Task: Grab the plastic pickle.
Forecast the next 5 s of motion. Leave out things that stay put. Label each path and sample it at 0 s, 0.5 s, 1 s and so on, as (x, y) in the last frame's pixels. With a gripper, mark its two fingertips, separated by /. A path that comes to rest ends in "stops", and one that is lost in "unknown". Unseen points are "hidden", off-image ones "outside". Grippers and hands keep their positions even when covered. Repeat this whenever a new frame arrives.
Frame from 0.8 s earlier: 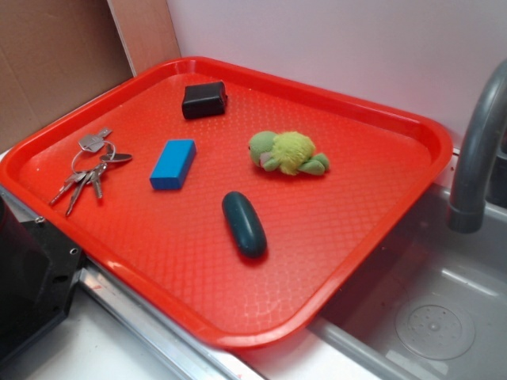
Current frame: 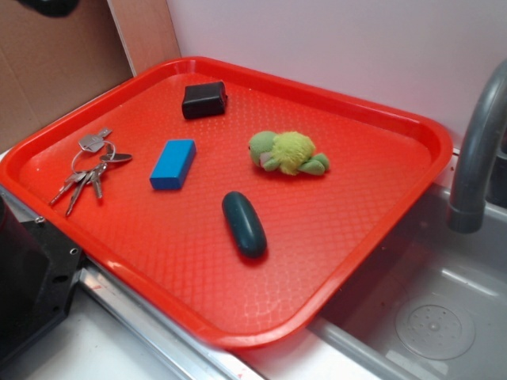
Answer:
dark green plastic pickle: (244, 224) (244, 224) (244, 224) (244, 224) (244, 224) (244, 224) (244, 224) (244, 224) (244, 224) (244, 224) (239, 212)
robot's right gripper: (47, 18)/(75, 30) (83, 36)/(116, 51) (96, 44)/(151, 53) (136, 21)/outside (155, 69)/(237, 34) (158, 73)/(238, 37) (191, 40)/outside (206, 166)/(283, 140) (207, 214)/(277, 192) (215, 242)/(284, 225) (246, 248)/(294, 236)

